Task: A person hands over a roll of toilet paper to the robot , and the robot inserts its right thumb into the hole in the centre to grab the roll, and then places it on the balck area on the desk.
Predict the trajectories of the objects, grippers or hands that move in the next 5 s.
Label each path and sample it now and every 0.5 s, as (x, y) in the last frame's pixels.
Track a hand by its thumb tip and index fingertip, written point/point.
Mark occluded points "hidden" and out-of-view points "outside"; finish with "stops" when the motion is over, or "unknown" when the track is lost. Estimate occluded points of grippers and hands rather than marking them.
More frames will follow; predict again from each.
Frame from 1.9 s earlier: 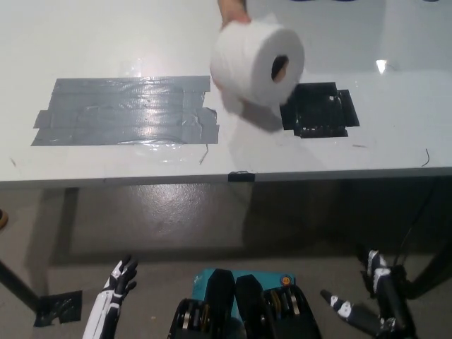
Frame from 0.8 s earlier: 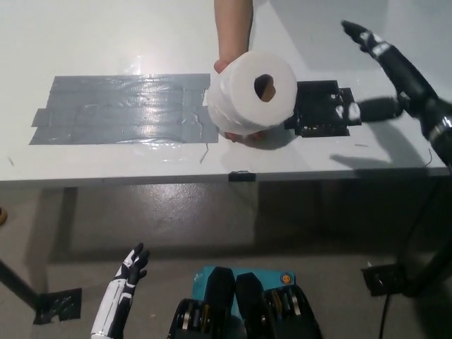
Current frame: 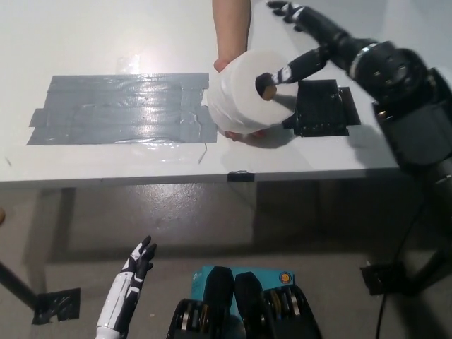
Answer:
white toilet paper roll: (252, 92) (252, 92) (252, 92) (252, 92) (252, 92) (252, 92) (253, 92) (248, 91) (251, 92) (258, 93) (269, 90)
left robot hand: (152, 265) (153, 264) (154, 264) (155, 264) (156, 264) (158, 263) (159, 263) (161, 261) (164, 254) (164, 249) (163, 248)
right robot hand: (259, 81)/(268, 4) (242, 97)/(251, 25) (248, 93)/(255, 18) (264, 77)/(272, 5) (261, 81)/(270, 6) (260, 90)/(268, 20) (262, 91)/(270, 24) (253, 91)/(252, 27) (258, 91)/(250, 43) (267, 92)/(262, 54) (285, 91)/(287, 55)
human hand: (261, 59)/(278, 121) (261, 59)/(278, 121) (261, 59)/(278, 121) (261, 59)/(278, 121) (261, 59)/(278, 121) (261, 59)/(278, 121) (261, 59)/(278, 121) (257, 58)/(274, 121) (260, 58)/(276, 121) (263, 59)/(276, 121) (263, 49)/(275, 119)

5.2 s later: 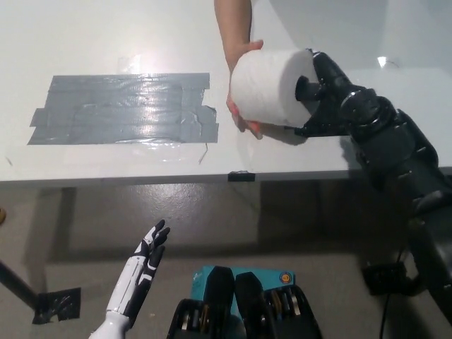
white toilet paper roll: (274, 88) (304, 52) (335, 47) (340, 85) (339, 87) (333, 90) (327, 89) (306, 83) (287, 82) stops
left robot hand: (163, 247) (162, 248) (162, 248) (162, 247) (162, 246) (162, 242) (163, 240) (163, 239) (164, 235) (165, 229) (166, 241)
right robot hand: (294, 90)/(299, 54) (317, 52)/(329, 11) (345, 51)/(361, 7) (350, 87)/(357, 48) (352, 88)/(354, 50) (358, 94)/(346, 49) (351, 89)/(343, 39) (332, 64)/(336, 13) (323, 33)/(342, 0) (323, 56)/(339, 19) (322, 182)/(333, 100)
human hand: (262, 42)/(275, 118) (244, 32)/(282, 103) outside outside outside outside outside outside outside outside outside

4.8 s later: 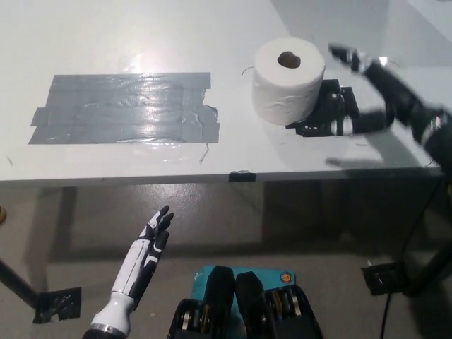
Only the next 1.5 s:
left robot hand: (167, 232) (165, 254) (163, 268) (162, 269)
right robot hand: (323, 129)/(329, 47) (320, 263)/(340, 178) (318, 305)/(346, 235) (320, 307)/(349, 242)

